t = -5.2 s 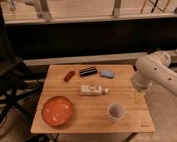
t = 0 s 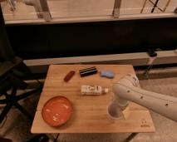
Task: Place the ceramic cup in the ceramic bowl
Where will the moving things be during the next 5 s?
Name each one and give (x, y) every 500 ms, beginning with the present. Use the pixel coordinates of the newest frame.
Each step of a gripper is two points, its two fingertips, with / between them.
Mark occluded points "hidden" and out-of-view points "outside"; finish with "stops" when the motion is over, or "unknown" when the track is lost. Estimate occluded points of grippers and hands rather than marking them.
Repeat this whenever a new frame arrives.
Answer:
robot's right gripper: (124, 119)/(110, 103) (125, 120)/(111, 104) (125, 120)/(110, 104) (125, 120)/(110, 105) (125, 120)/(110, 105) (125, 120)/(109, 105) (125, 120)/(109, 106) stops

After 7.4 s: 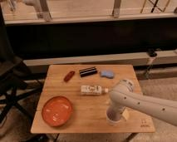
white cup: (114, 116) (114, 116) (115, 116) (112, 111) stops
robot's right gripper: (123, 121)/(106, 107) (123, 121)/(106, 108) (123, 121)/(106, 108) (121, 117)/(105, 104) (121, 115)/(105, 103) (123, 115)/(106, 103) (126, 116)/(108, 102) (129, 115)/(111, 101) (130, 118)/(112, 104) (132, 121)/(114, 107) (130, 124)/(112, 110)

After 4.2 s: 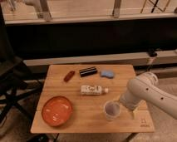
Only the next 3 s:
robot's right gripper: (131, 119)/(113, 105) (132, 122)/(113, 107) (129, 124)/(110, 110) (126, 123)/(108, 110) (122, 122)/(109, 112) (117, 118)/(114, 116) (117, 117)/(116, 117)

